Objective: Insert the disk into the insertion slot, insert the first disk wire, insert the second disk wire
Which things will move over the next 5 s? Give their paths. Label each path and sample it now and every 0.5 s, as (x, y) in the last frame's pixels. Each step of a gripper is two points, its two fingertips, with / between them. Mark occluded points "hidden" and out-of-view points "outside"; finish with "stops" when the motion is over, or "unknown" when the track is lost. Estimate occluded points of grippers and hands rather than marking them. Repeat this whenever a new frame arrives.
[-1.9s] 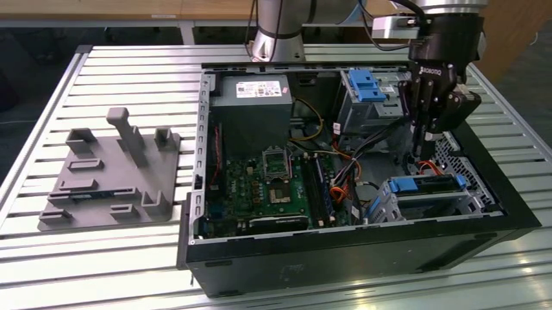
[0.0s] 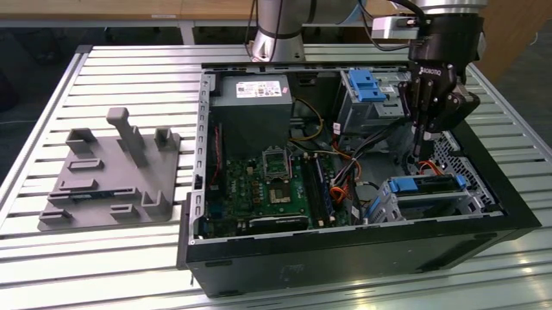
gripper: (419, 155)/(421, 156) (419, 156)/(421, 157) (419, 157)/(421, 158) (422, 156)/(424, 157) (426, 156)/(428, 158) (425, 157)/(426, 158) (424, 160)/(426, 162) (421, 160)/(423, 161) (422, 162)/(424, 164) stops

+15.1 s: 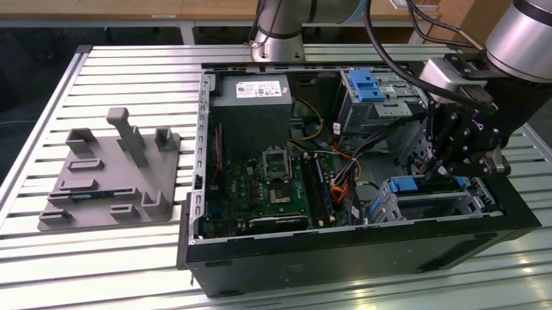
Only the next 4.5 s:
gripper: (429, 176)/(430, 179) (429, 177)/(431, 179) (429, 177)/(431, 180) (428, 178)/(430, 180) (428, 178)/(430, 181) (427, 179)/(429, 182) (427, 175)/(433, 183) (433, 162)/(443, 176) (441, 151)/(451, 165) (449, 139)/(460, 153)

